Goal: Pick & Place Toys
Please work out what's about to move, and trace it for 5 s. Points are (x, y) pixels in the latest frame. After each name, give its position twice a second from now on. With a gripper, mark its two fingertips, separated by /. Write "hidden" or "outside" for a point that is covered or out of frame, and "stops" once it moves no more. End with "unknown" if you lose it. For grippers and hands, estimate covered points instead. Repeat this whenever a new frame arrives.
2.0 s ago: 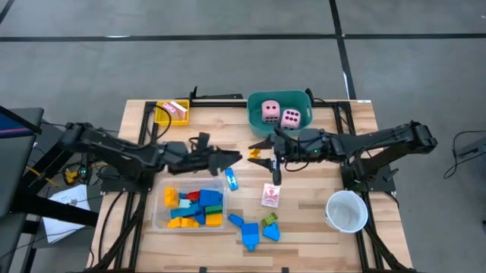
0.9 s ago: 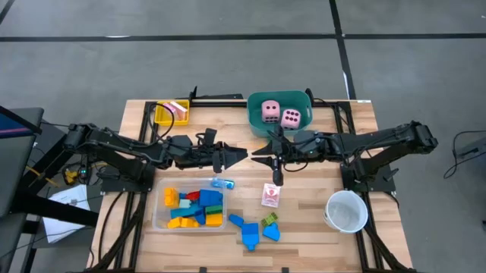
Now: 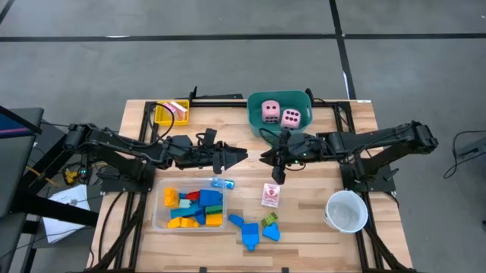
small yellow block: hidden (271, 160) (271, 159) hidden hidden hidden hidden (258, 162) (254, 162) (250, 163) (245, 163)
robot's left gripper: (248, 151)/(248, 155) (248, 151)/(248, 156) (247, 149)/(248, 155) (247, 150)/(248, 155) (247, 150)/(248, 155) (248, 150)/(248, 155) (248, 150)/(248, 156) (247, 174)/(243, 184) (245, 158)/(246, 177) (247, 148)/(248, 174) (248, 150)/(248, 176)
robot's right gripper: (259, 159)/(260, 156) (274, 160)/(276, 158) (277, 161)/(280, 158) (269, 165)/(275, 161) (272, 155)/(280, 152) (269, 165)/(275, 162) (267, 164)/(268, 164) (259, 162)/(259, 162) (257, 157)/(257, 157) (253, 157)/(253, 157) (244, 164)/(244, 164)

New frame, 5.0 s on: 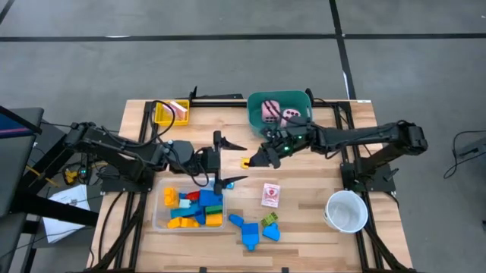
small yellow block: (245, 163) (243, 162) (241, 164) (241, 165) (241, 164) (230, 164) (220, 165) (207, 182) (194, 205) (188, 211) (192, 218)
robot's left gripper: (248, 150)/(248, 176) (247, 154)/(248, 177) (247, 159)/(247, 174) (247, 161)/(247, 172) (247, 161)/(247, 171) (245, 160)/(246, 170) (231, 157)/(231, 166) (215, 174)/(215, 183) (199, 205)/(199, 213) (190, 211)/(191, 219) (190, 211)/(191, 219)
robot's right gripper: (244, 164)/(244, 164) (239, 163)/(239, 163) (239, 164)/(239, 164) (239, 165)/(239, 165) (239, 163)/(237, 161) (239, 162)/(239, 160) (249, 154)/(250, 151) (253, 150)/(254, 146) (253, 152)/(254, 149) stops

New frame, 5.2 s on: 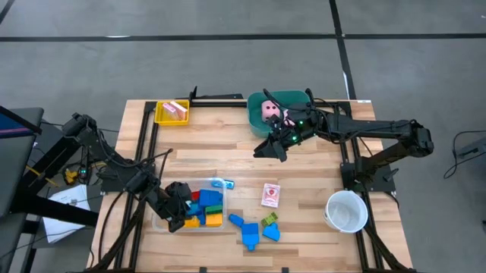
robot's left gripper: (190, 211)/(191, 219) (191, 212)/(193, 220) (200, 213)/(201, 221) (218, 203)/(217, 212) (227, 184)/(227, 192) (228, 182)/(227, 190) (229, 180)/(228, 187) (230, 175)/(230, 183) stops
robot's right gripper: (253, 156)/(254, 152) (254, 156)/(254, 152) (265, 153)/(270, 148) (275, 157)/(284, 154) (273, 155)/(282, 151) (266, 154)/(276, 151) (266, 153)/(276, 150) (265, 152)/(274, 149) (265, 147)/(275, 144) (264, 149)/(273, 145) (263, 152)/(272, 149)

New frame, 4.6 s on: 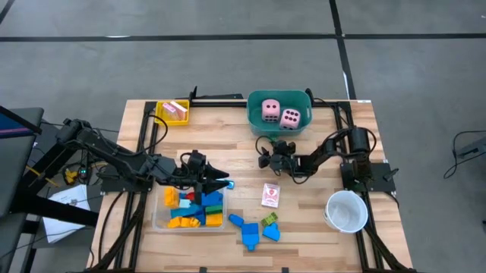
robot's left gripper: (230, 176)/(230, 183) (229, 178)/(229, 185) (229, 183)/(228, 191) (229, 183)/(228, 191) (229, 183)/(228, 191) (229, 183)/(228, 191) (229, 183)/(228, 191) (229, 183)/(228, 191) (229, 183)/(227, 191) (227, 188)/(225, 197) (227, 190)/(225, 197)
robot's right gripper: (264, 150)/(273, 146) (263, 154)/(272, 150) (266, 156)/(276, 154) (270, 155)/(280, 152) (278, 153)/(288, 150) (269, 153)/(280, 149) (269, 145)/(280, 145) (268, 140)/(278, 140) (265, 141)/(277, 140) (268, 145)/(275, 144) (263, 163)/(269, 160)

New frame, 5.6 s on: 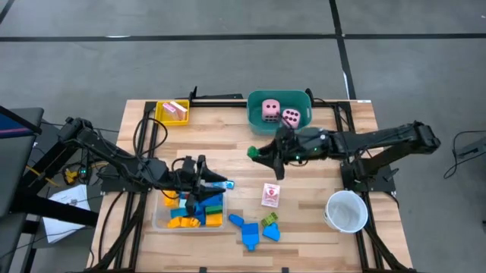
small green block: (253, 152) (232, 167) (216, 180) (211, 186) (212, 188) (214, 191) (218, 195) stops
robot's left gripper: (227, 182)/(226, 191) (225, 177)/(222, 190) (170, 189)/(162, 202) (169, 189)/(162, 201) (171, 187)/(165, 199) (172, 188)/(166, 200) (172, 188)/(166, 200) (172, 188)/(166, 200) (172, 187)/(166, 199) (176, 181)/(170, 193) (178, 180)/(174, 192)
robot's right gripper: (252, 159)/(254, 154) (234, 172)/(233, 167) (216, 188)/(215, 182) (212, 195)/(212, 190) (214, 197)/(215, 190) (213, 197)/(213, 190) (213, 199)/(213, 189) (226, 203)/(225, 191) (240, 205)/(238, 192) (241, 198)/(240, 186) (263, 176)/(262, 163)

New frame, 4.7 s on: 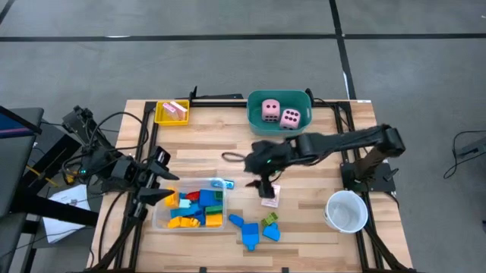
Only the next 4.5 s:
long blue printed block: (222, 184) (222, 184) (222, 184) (222, 184) (222, 184) (222, 184) (222, 184) (225, 179) (230, 169) (232, 160)
robot's left gripper: (177, 179)/(172, 190) (181, 181)/(177, 193) (187, 168)/(184, 179) (189, 164)/(186, 175) (188, 158)/(186, 168) (188, 158)/(186, 168) (188, 158)/(186, 168) (188, 158)/(186, 168) (189, 159)/(187, 169) (191, 161)/(189, 172)
robot's right gripper: (246, 186)/(244, 173) (270, 169)/(270, 158) (260, 175)/(260, 163) (248, 182)/(248, 170) (233, 191)/(231, 179) (230, 189)/(229, 178) (228, 190)/(227, 179) (229, 187)/(229, 181) (235, 174)/(236, 168) (236, 161)/(237, 154)

